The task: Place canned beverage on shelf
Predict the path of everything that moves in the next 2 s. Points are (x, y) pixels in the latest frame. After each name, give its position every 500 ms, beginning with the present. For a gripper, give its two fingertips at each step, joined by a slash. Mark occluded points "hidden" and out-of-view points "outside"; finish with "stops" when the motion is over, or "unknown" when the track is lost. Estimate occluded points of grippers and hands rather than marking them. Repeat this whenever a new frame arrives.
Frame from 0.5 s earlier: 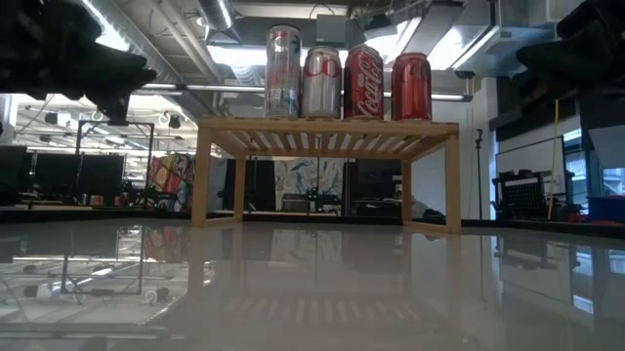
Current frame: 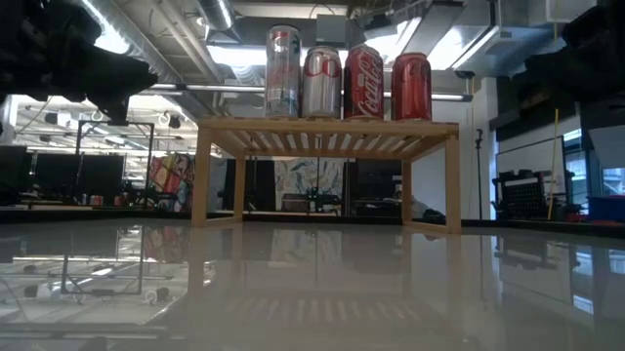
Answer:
robot's right gripper: (528, 61)/(528, 61) (499, 94)/(499, 94) stops

